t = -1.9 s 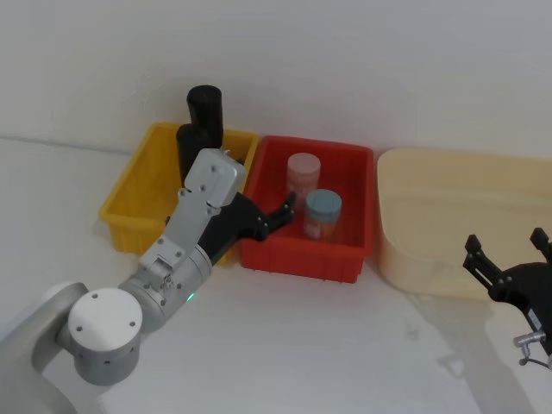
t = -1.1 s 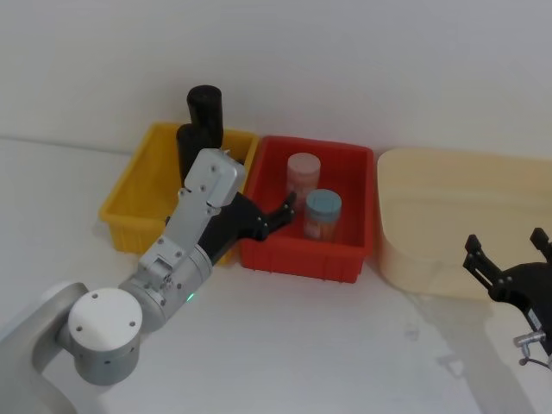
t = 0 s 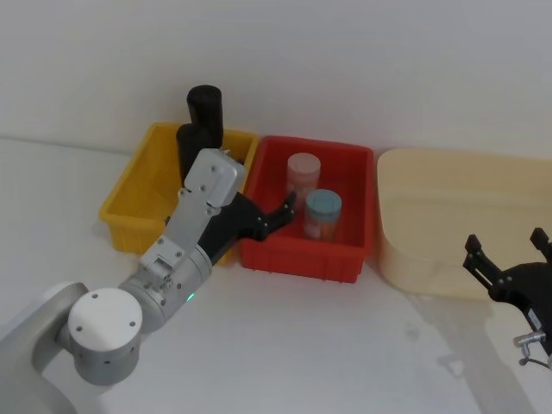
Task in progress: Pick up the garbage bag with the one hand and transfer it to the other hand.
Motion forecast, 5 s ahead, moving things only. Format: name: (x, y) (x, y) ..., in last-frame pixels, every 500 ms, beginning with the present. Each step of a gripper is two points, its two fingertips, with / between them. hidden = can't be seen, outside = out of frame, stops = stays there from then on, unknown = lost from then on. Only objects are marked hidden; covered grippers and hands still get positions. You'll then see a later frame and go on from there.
left gripper: (241, 161)/(293, 196) (241, 161)/(293, 196) (246, 156)/(299, 190) (241, 140)/(293, 177) (203, 121)/(254, 159) (141, 113)/(192, 152) (128, 130)/(179, 154) (156, 143)/(201, 171) (171, 147)/(213, 176) (176, 146)/(218, 173) (182, 144)/(223, 170)
right gripper: (472, 239)/(536, 232) (472, 239)/(536, 232) (461, 222)/(525, 215) (420, 186)/(480, 175) (373, 153)/(429, 138) (344, 135)/(397, 120) (340, 135)/(391, 120) (343, 140)/(393, 126) (345, 144)/(394, 130) (348, 147)/(395, 133) (350, 150)/(397, 136)

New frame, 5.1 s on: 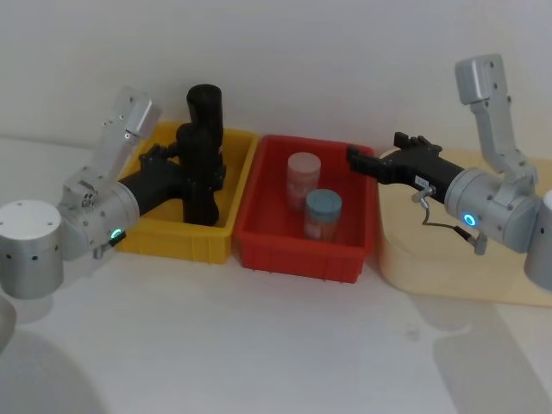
left gripper: (183, 144)/(224, 169) (179, 134)/(224, 158) (176, 135)/(216, 152) (179, 135)/(211, 149) stops
right gripper: (350, 151)/(397, 137) (351, 148)/(398, 134) (356, 149)/(404, 135) (354, 161)/(399, 145) (313, 189)/(356, 170) (306, 197)/(348, 176) (299, 205)/(339, 181) (296, 209)/(333, 185) (299, 207)/(332, 186) stops

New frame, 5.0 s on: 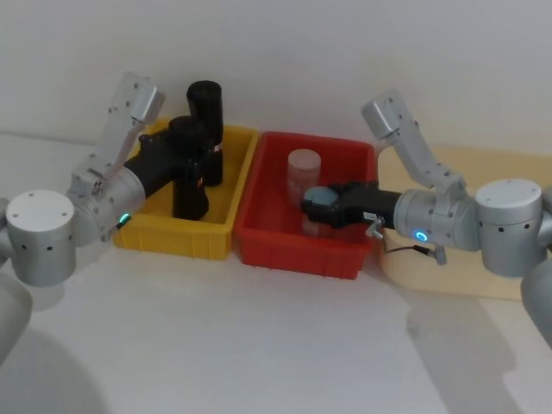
black garbage bag roll: (189, 169) (194, 151) (216, 93) (295, 92) (373, 91) (419, 98) (434, 101) (436, 101) stops
blue-lidded toothpick jar: (320, 212) (316, 204) (345, 149) (428, 158) (511, 166) (485, 239) stops
left gripper: (179, 131)/(211, 146) (181, 110)/(215, 126) (200, 50)/(240, 62) (282, 47)/(321, 60) (364, 43)/(403, 59) (412, 49)/(452, 66) (428, 52)/(467, 68) (430, 52)/(470, 69) stops
right gripper: (303, 204)/(330, 187) (301, 191)/(329, 175) (332, 133)/(365, 116) (416, 142)/(453, 127) (499, 151)/(542, 138) (520, 165)/(550, 154) (512, 166)/(550, 154) (482, 160)/(529, 137) (452, 154)/(506, 121) (432, 146)/(490, 111) (420, 136)/(478, 103)

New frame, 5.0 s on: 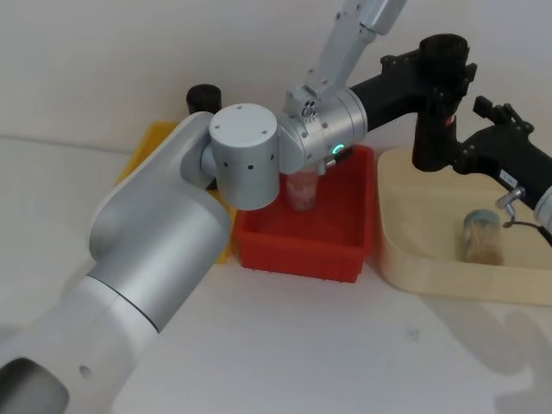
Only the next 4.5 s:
black garbage bag roll: (439, 102) (439, 102) (439, 102) (439, 100) (440, 100) (441, 99) (484, 91) (526, 125) (510, 250) (510, 252)
blue-lidded toothpick jar: (483, 239) (483, 239) (482, 239) (482, 239) (482, 239) (482, 239) (482, 239) (473, 238) (434, 233) (426, 231)
left gripper: (434, 53)/(474, 69) (434, 53)/(474, 69) (434, 53)/(474, 69) (434, 53)/(474, 69) (433, 50)/(478, 71) (433, 47)/(483, 73) (433, 45)/(486, 77) stops
right gripper: (420, 136)/(478, 103) (409, 126)/(465, 103) (406, 121)/(459, 102) (412, 117)/(451, 105) (414, 116)/(450, 105) (414, 116)/(450, 105) (458, 109)/(496, 98) (504, 101)/(544, 91) (515, 103)/(550, 91) (520, 103)/(550, 91)

